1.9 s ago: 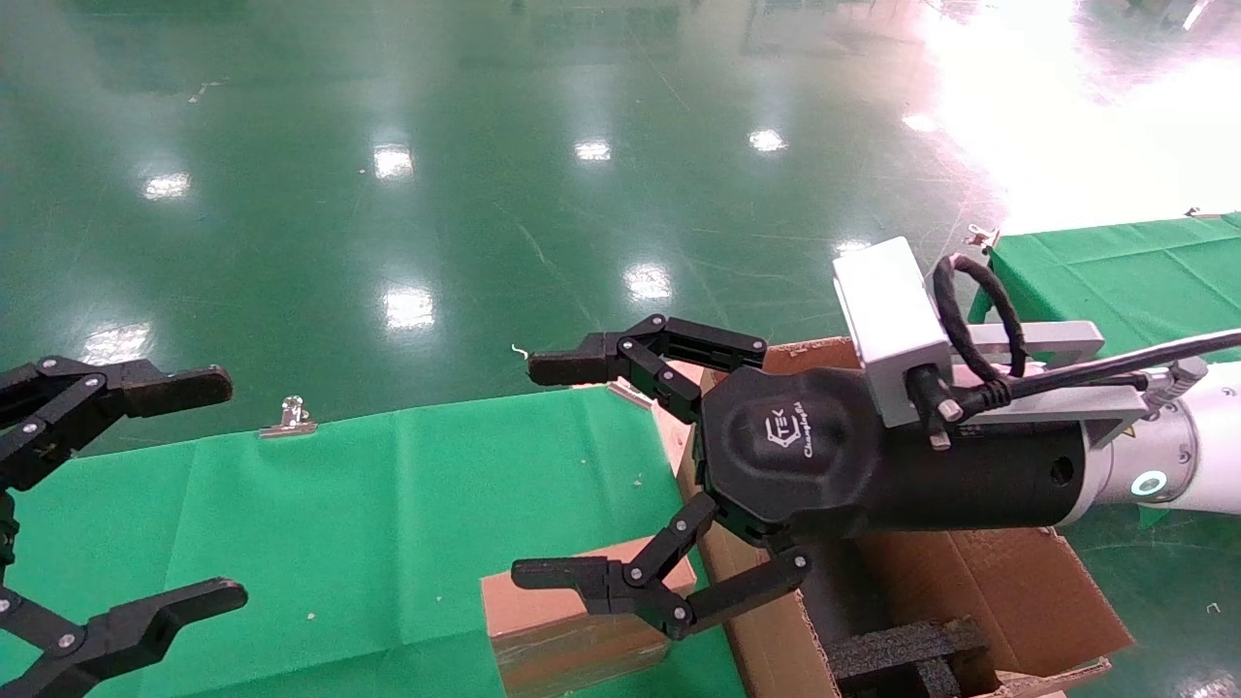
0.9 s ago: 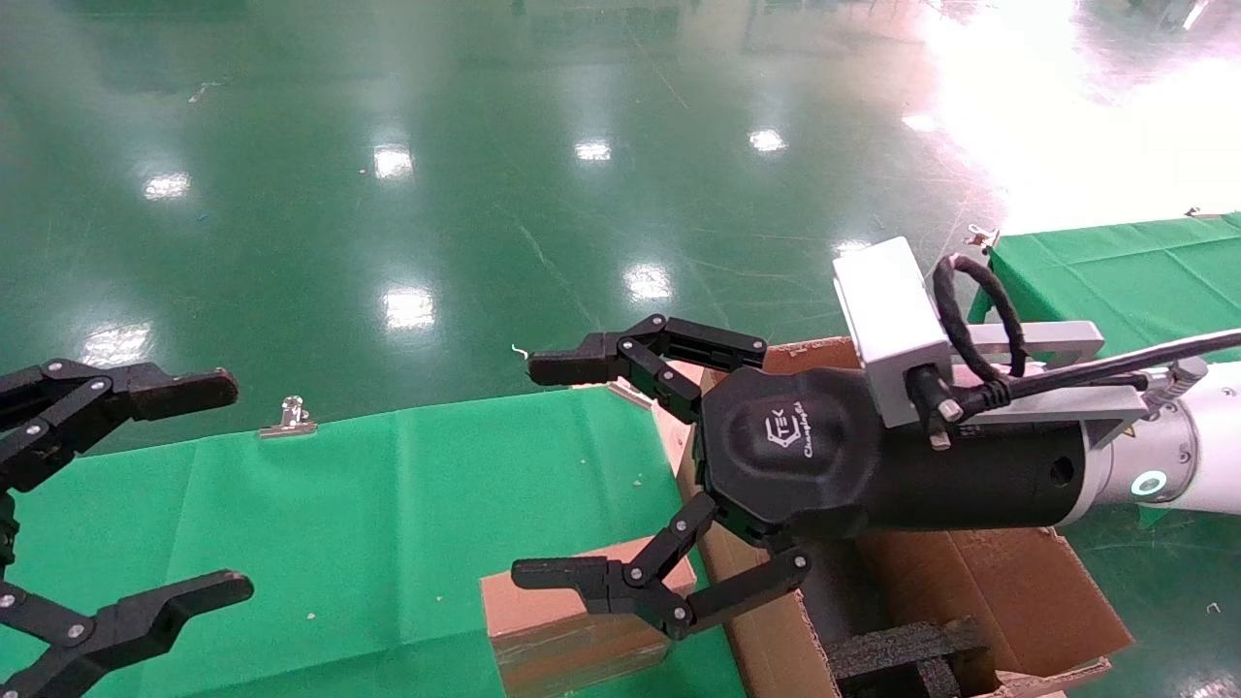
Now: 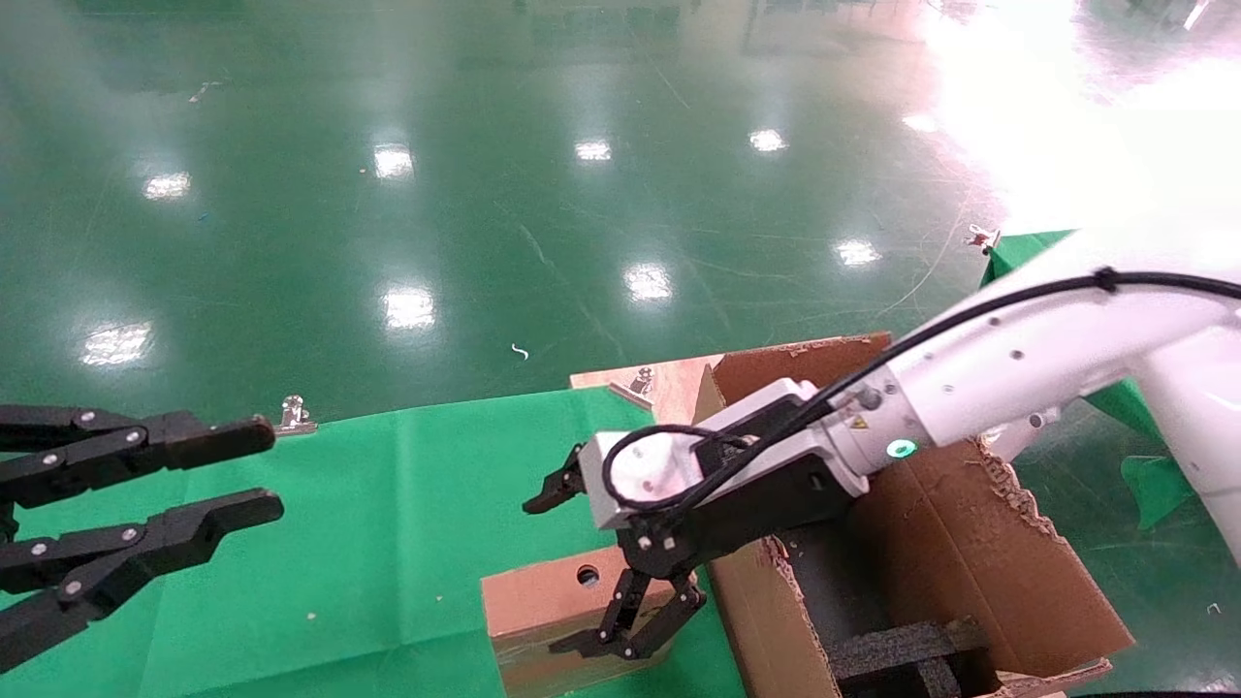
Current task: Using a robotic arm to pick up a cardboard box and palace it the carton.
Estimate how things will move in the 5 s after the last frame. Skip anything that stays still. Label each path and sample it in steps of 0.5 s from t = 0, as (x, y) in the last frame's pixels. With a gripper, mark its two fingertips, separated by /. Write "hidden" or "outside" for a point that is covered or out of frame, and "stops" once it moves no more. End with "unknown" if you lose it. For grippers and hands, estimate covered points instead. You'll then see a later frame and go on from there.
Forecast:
small brown cardboard box: (589, 620) (589, 620) (589, 620) (589, 620) (589, 620) (586, 618) (588, 572) (602, 386) (667, 315) (808, 415) (949, 515)
robot's left gripper: (115, 555)/(111, 472) (123, 521)/(121, 500) (123, 515)/(122, 505) (122, 527)/(120, 494) (110, 568)/(105, 463) (80, 617)/(75, 436) (66, 634)/(63, 429) stops
robot's right gripper: (551, 634)/(530, 522) (594, 643)/(558, 549) (616, 634)/(572, 549) (607, 632)/(565, 546) (601, 629)/(564, 554) (590, 618)/(568, 572) (577, 517)/(561, 480) (570, 308)/(555, 263) (731, 221)/(723, 175) (915, 287)/(911, 246) (968, 447)/(968, 412)

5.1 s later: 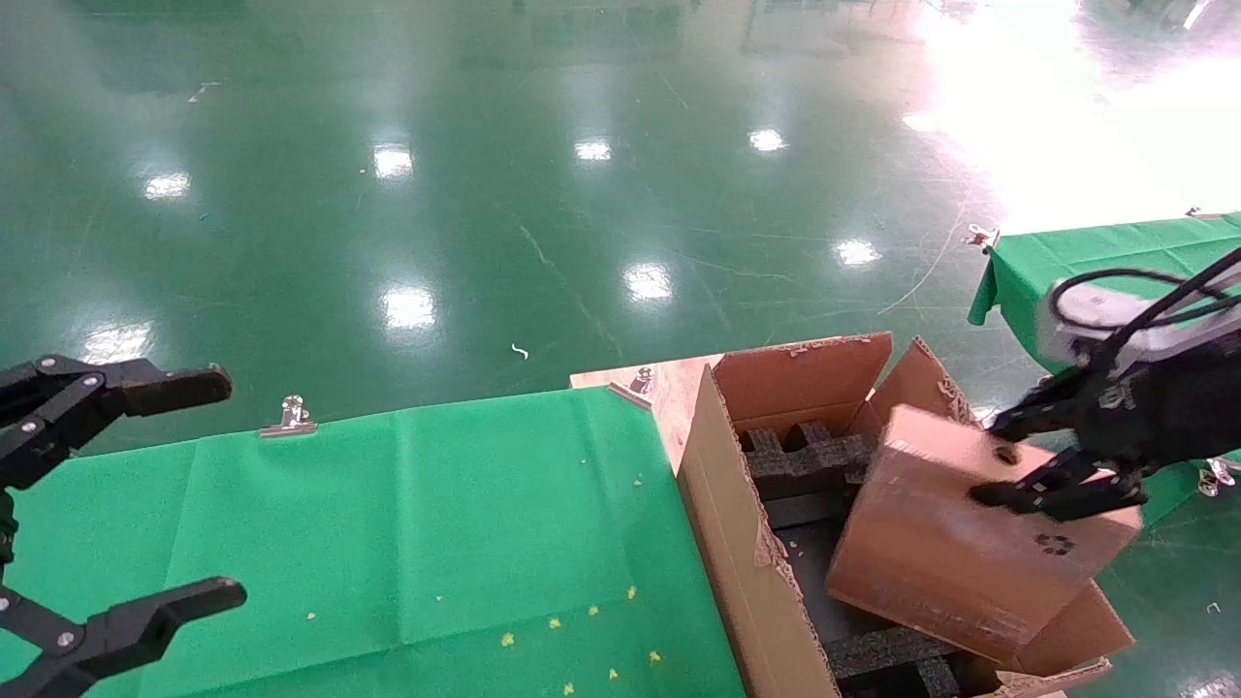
small brown cardboard box: (977, 535) (997, 500) (993, 487) (987, 484) (981, 481) (968, 502) (952, 516) (946, 527) (939, 537) (934, 545) (926, 545)
robot's right gripper: (982, 460)/(984, 427) (1002, 445)/(1021, 426) (1003, 438)/(1031, 427) (1002, 434)/(1031, 424) (992, 438)/(1022, 430) (975, 459)/(1003, 450) (957, 479)/(983, 467) (941, 504)/(965, 493) (937, 517)/(955, 509) (932, 538)/(949, 529) (926, 545)/(942, 535)

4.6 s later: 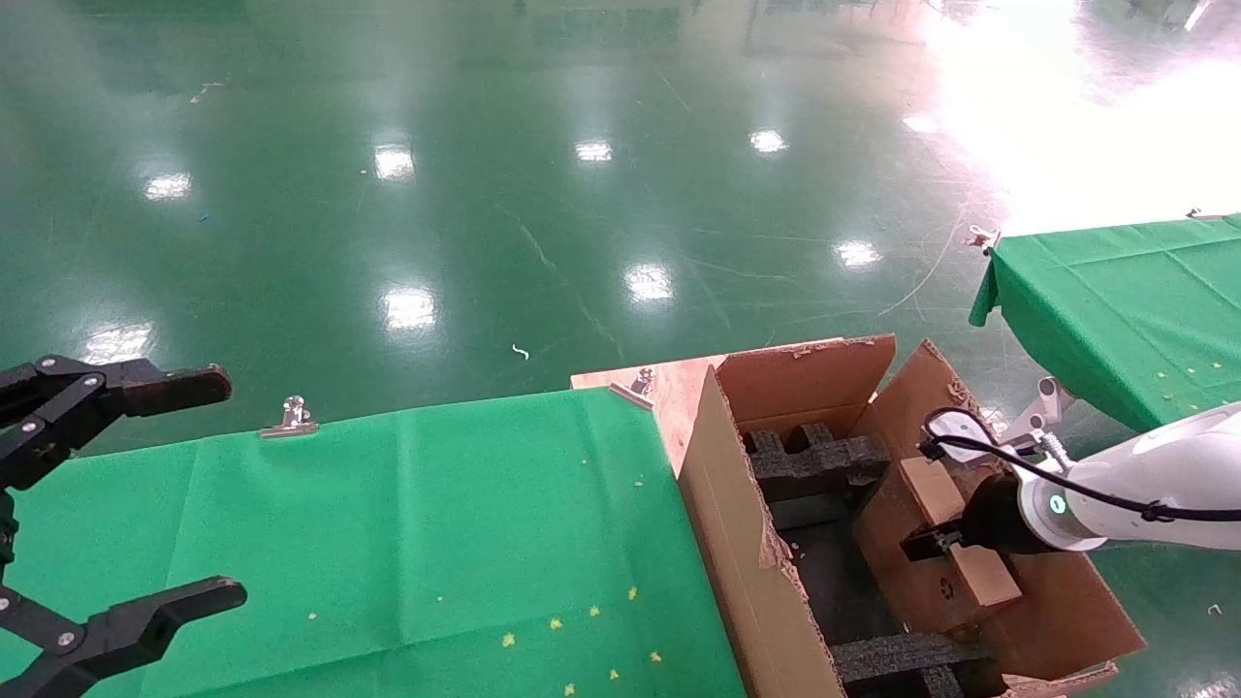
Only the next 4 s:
small brown cardboard box: (933, 547) (925, 545) (917, 543) (907, 548) (896, 554) stops
robot's right gripper: (931, 541)/(947, 532) (925, 545)/(942, 535) (920, 539)/(946, 524) (900, 489)/(945, 463) (815, 353)/(875, 324) (776, 332)/(837, 303) (700, 385)/(753, 347) (605, 445)/(650, 390) (528, 497)/(562, 408)

